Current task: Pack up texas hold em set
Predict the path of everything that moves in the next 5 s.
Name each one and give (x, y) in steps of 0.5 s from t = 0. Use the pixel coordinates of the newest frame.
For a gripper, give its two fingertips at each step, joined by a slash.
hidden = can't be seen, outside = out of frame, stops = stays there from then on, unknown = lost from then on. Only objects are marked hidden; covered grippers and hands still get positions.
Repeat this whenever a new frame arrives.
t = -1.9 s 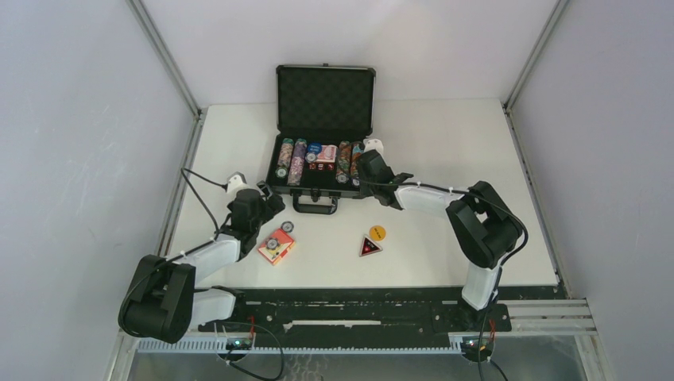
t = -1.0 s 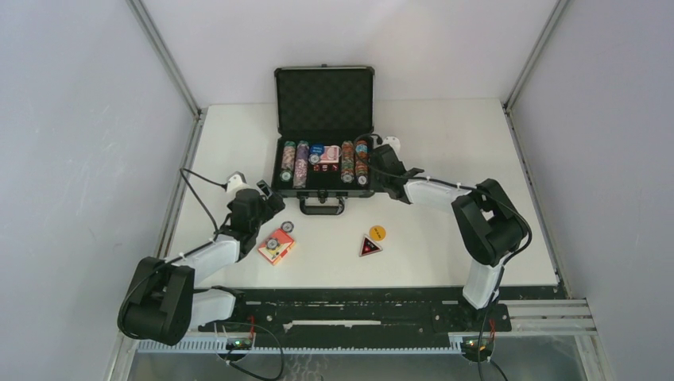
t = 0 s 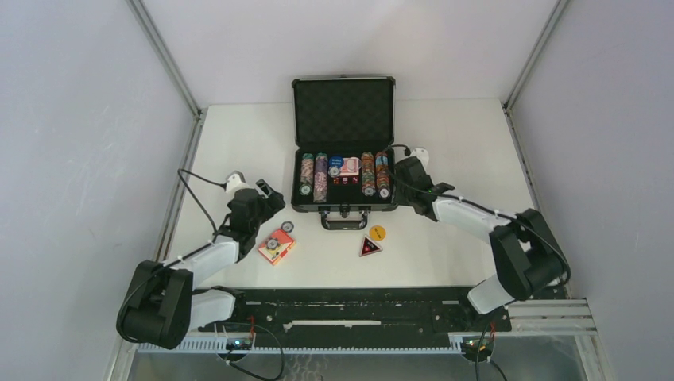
red and yellow card box: (276, 246) (276, 246) (276, 246) (276, 246) (276, 246) (276, 246) (276, 246) (277, 247) (282, 250) (296, 257) (296, 257)
grey and white poker chip: (272, 243) (272, 243) (272, 243) (272, 243) (272, 243) (272, 243) hidden hidden hidden (294, 253) (294, 253)
robot's left gripper: (261, 207)/(279, 195) (260, 205)/(278, 192) (262, 204)/(281, 192) (263, 204)/(281, 192) (263, 205)/(281, 192) (263, 205)/(281, 192) (269, 202)/(290, 196) (256, 235)/(269, 227) (275, 236)/(275, 236) (292, 235)/(301, 232) (256, 225)/(271, 213)
robot's right gripper: (395, 194)/(404, 195) (361, 210)/(377, 206) (358, 243)/(378, 232) (357, 258)/(376, 244) (356, 258)/(373, 245) (355, 257)/(372, 244) (326, 246)/(344, 230) (353, 232)/(372, 220) (360, 229)/(379, 217) (363, 228)/(382, 218) (327, 242)/(343, 227)

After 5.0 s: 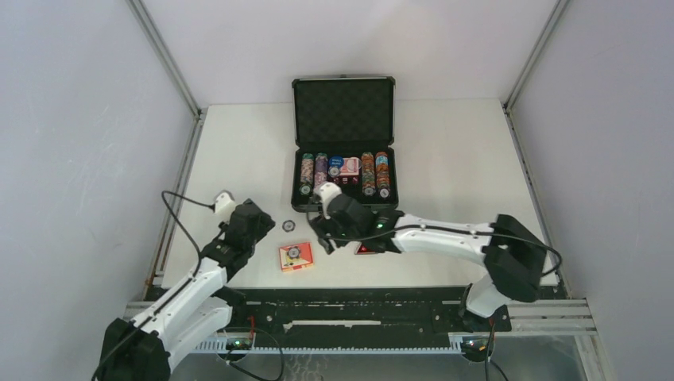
robot's right gripper: (320, 242)/(337, 227) (285, 258)/(301, 239) (292, 262)/(308, 244) (295, 253)/(312, 237) (291, 253)/(308, 237) (287, 253)/(303, 237) (290, 250)/(302, 238) (292, 249)/(302, 239) (292, 249)/(300, 241) (296, 249)/(305, 240) (302, 233)/(310, 226)

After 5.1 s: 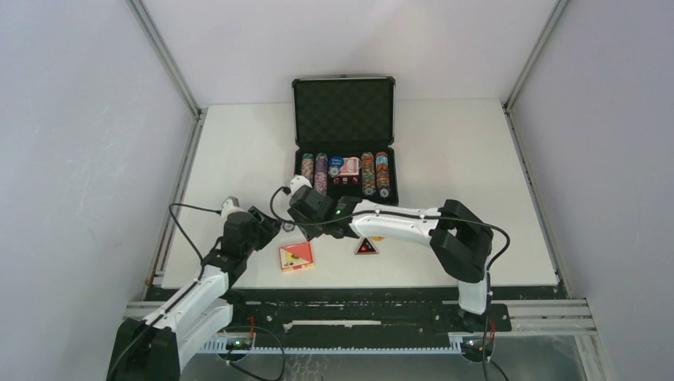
robot's left gripper: (269, 231)/(279, 222) (292, 223)/(301, 217) (316, 229)/(322, 225) (322, 227)/(326, 224) (329, 228)/(330, 225) (334, 230)/(335, 228) (336, 230)/(336, 230) (339, 222)/(339, 222) (356, 173)/(356, 173) (359, 180)/(359, 180) (369, 180)/(369, 180)
robot's right gripper: (304, 231)/(313, 223) (322, 230)/(332, 223) (325, 237)/(334, 229) (327, 240)/(336, 232) (328, 238)/(337, 230) (329, 237)/(338, 229) (330, 237)/(339, 229) (342, 235)/(359, 222) (378, 207)/(395, 200) (386, 213)/(403, 207) (387, 213)/(404, 208)

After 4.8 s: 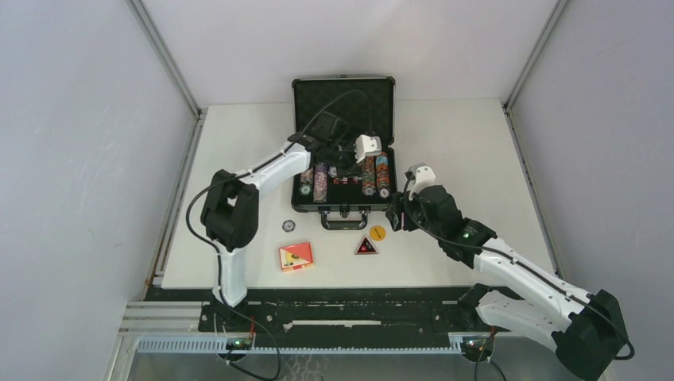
robot's left gripper: (365, 176)/(365, 176) (375, 185)/(375, 185) (374, 188)/(374, 188) (374, 189)/(374, 189) (373, 187)/(373, 189) (362, 150)/(363, 153) (273, 154)/(303, 151) (252, 204)/(275, 191) (233, 234)/(247, 215) (233, 239)/(247, 220) (237, 238)/(251, 219)
robot's right gripper: (387, 213)/(404, 208) (388, 217)/(405, 211) (388, 217)/(405, 212) (387, 218)/(404, 213) (386, 218)/(402, 213) (377, 220)/(393, 214) (356, 221)/(376, 213) (334, 252)/(354, 238) (286, 251)/(297, 240) (304, 230)/(304, 230) (304, 246)/(305, 246)

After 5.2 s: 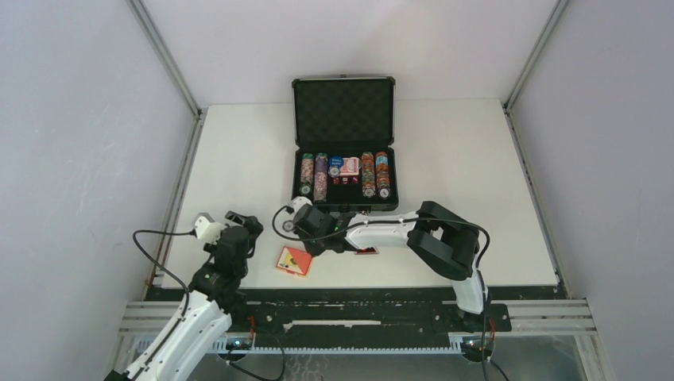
red and yellow card box: (294, 261) (295, 262) (294, 262) (293, 261) (293, 260) (294, 258) (301, 256) (315, 250) (334, 241) (342, 237) (343, 237)
robot's left gripper: (237, 237)/(252, 218) (241, 234)/(254, 217) (243, 233)/(257, 216) (244, 233)/(258, 216) (244, 233)/(258, 216) (245, 233)/(259, 216) (245, 232)/(259, 215) (269, 221)/(284, 211) (307, 225)/(316, 225) (322, 237)/(330, 239) (328, 234)/(334, 236)
robot's right gripper: (307, 250)/(310, 248) (296, 253)/(312, 236) (287, 277)/(298, 253) (286, 272)/(298, 248) (287, 269)/(299, 243) (290, 268)/(301, 244) (293, 263)/(302, 244) (309, 255)/(319, 235) (333, 248)/(344, 229) (339, 247)/(351, 228) (339, 249)/(351, 230)

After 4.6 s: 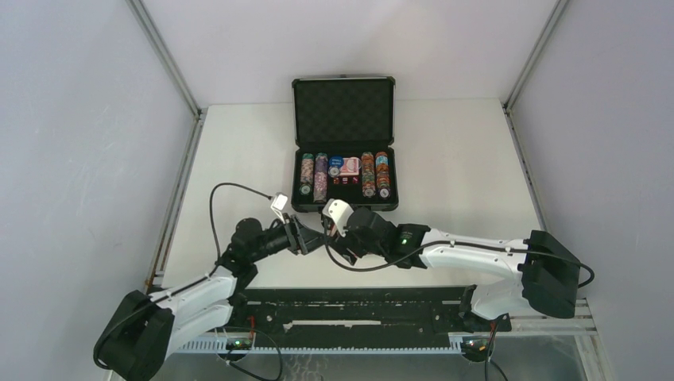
red and yellow card box: (343, 237) (343, 237) (343, 237) (339, 221) (334, 186) (339, 177) (343, 182) (346, 184) (346, 185) (342, 187) (340, 188)
robot's left gripper: (323, 234)/(330, 237) (329, 235)/(335, 237) (337, 238)/(339, 238) (334, 229)/(335, 230) (326, 178)/(328, 177) (335, 178)/(337, 177) (337, 186)/(340, 185) (345, 185)/(348, 184) (342, 186)/(345, 186) (338, 190)/(341, 189) (332, 196)/(346, 191)
robot's right gripper: (339, 248)/(351, 229) (339, 249)/(351, 230) (338, 249)/(349, 229) (339, 245)/(354, 223) (374, 213)/(396, 201) (374, 215)/(394, 205) stops

